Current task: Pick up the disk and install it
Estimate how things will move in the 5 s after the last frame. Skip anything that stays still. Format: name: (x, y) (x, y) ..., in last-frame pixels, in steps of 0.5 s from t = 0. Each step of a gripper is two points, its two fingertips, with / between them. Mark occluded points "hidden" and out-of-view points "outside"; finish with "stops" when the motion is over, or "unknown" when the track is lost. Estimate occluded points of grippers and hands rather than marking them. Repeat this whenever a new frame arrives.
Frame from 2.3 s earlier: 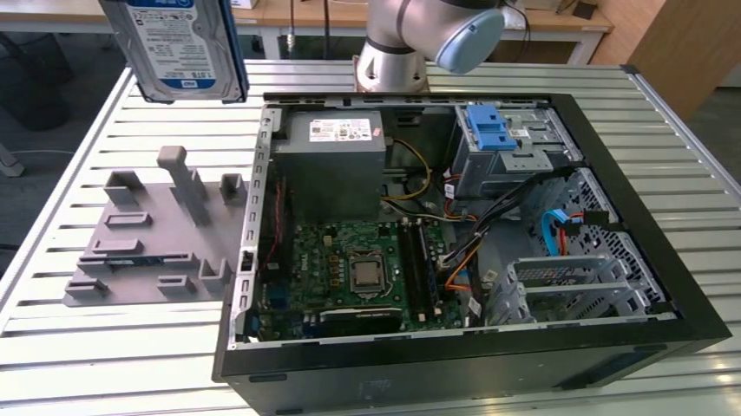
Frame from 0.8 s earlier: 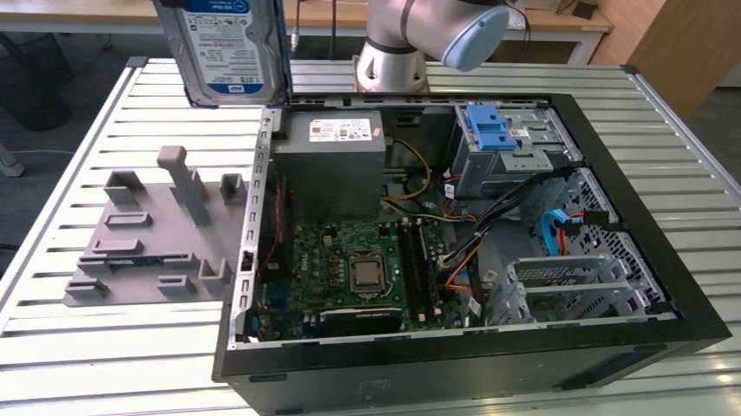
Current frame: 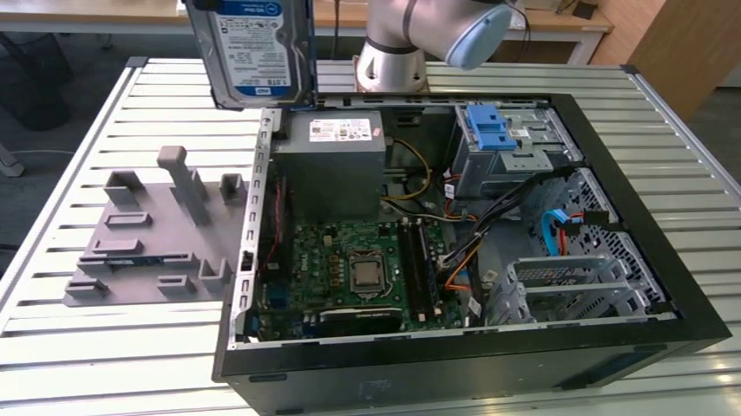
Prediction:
hard disk in blue caddy: (256, 42) (273, 43) (289, 45) (301, 48) (309, 51) (314, 54) (317, 59) (318, 62) stops
black Robotiq gripper: (206, 9)/(210, 2) (226, 11)/(229, 4) (244, 13)/(248, 6) (258, 15)/(260, 8) (266, 18)/(269, 11) (271, 22)/(273, 14) (274, 28)/(276, 20) (276, 31)/(278, 23) stops

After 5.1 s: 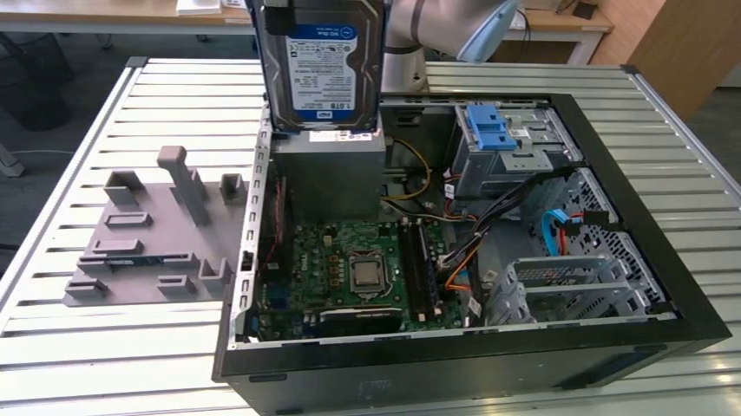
hard disk in blue caddy: (322, 65) (338, 65) (360, 65) (370, 67) (380, 70) (389, 76) (398, 81) (406, 87) (414, 87) (422, 88) (428, 89)
black Robotiq gripper: (279, 34)/(281, 25) (296, 34)/(298, 26) (321, 35)/(322, 27) (332, 37)/(333, 29) (342, 41)/(343, 33) (352, 49)/(353, 40) (362, 56)/(362, 47) (372, 64)/(372, 54) (380, 65)/(380, 56) (389, 67)/(389, 58) (396, 68)/(396, 59)

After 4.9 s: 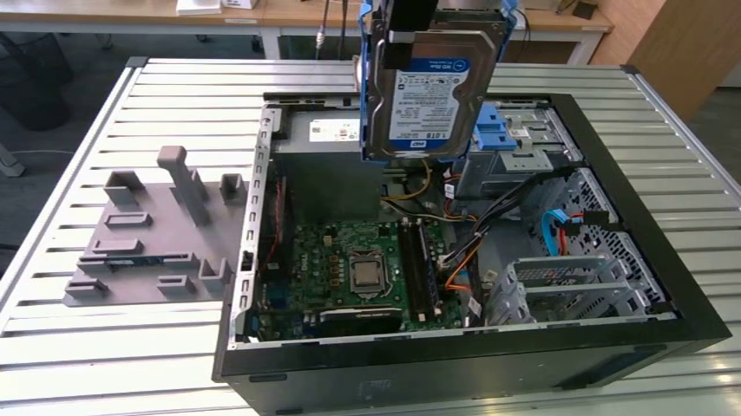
hard disk in blue caddy: (428, 89) (428, 89) (428, 89) (428, 89) (434, 93) (440, 97) (447, 102) (453, 106) (457, 115) (460, 128) (465, 139)
black Robotiq gripper: (396, 68)/(396, 59) (396, 68)/(396, 59) (396, 68)/(396, 59) (396, 68)/(396, 59) (402, 73)/(402, 63) (409, 77)/(408, 67) (415, 82)/(414, 72) (421, 86)/(420, 76) (425, 96)/(424, 85) (428, 109)/(426, 98) (431, 122)/(430, 111)

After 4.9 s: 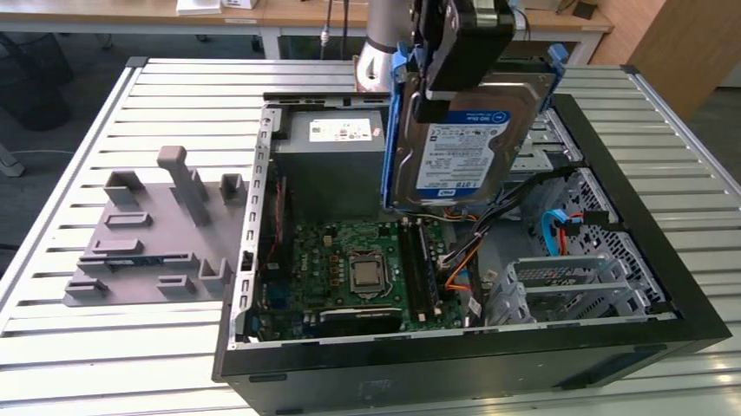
hard disk in blue caddy: (463, 138) (470, 147) (478, 157) (485, 167) (492, 177) (504, 184) (517, 192) (529, 199) (542, 206) (551, 210) (559, 213)
black Robotiq gripper: (430, 120)/(428, 109) (437, 131)/(435, 119) (444, 142)/(442, 129) (451, 153)/(449, 140) (459, 164)/(456, 150) (474, 174)/(471, 159) (489, 183)/(486, 169) (504, 192)/(500, 178) (520, 202)/(515, 187) (531, 207)/(526, 192) (541, 210)/(535, 195)

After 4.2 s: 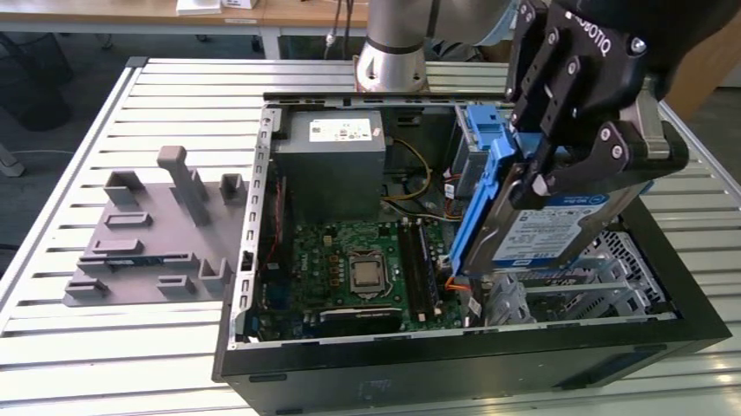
hard disk in blue caddy: (546, 209) (554, 211) (562, 213) (570, 216) (582, 217) (594, 217) (606, 218) (616, 218) stops
black Robotiq gripper: (526, 206)/(521, 191) (535, 209)/(530, 194) (544, 211)/(539, 196) (554, 214)/(548, 199) (568, 215)/(562, 200) (582, 216)/(576, 201) (597, 217)/(590, 202) (609, 217)/(602, 202) stops

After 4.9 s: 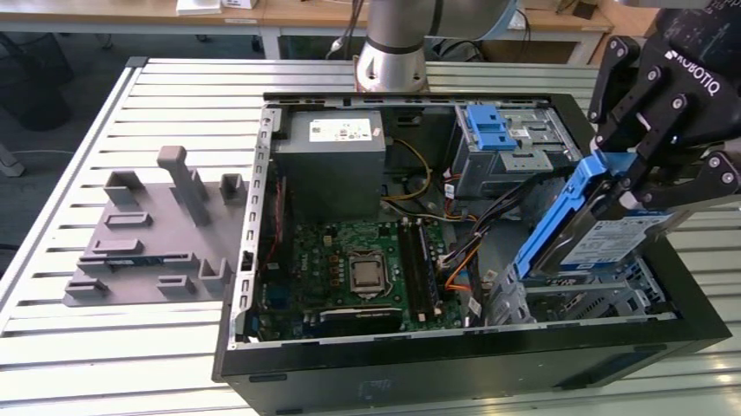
hard disk in blue caddy: (614, 217) (612, 220) (611, 223) (609, 226) (607, 229) (604, 231) (579, 263) (553, 295) stops
black Robotiq gripper: (609, 216)/(602, 201) (607, 219)/(600, 204) (605, 222)/(598, 207) (603, 225)/(596, 210) (601, 228)/(594, 213) (599, 230)/(592, 215) (593, 233)/(582, 211) (587, 236)/(572, 208) (579, 235)/(568, 219) (574, 236)/(565, 225) (571, 238)/(563, 228)

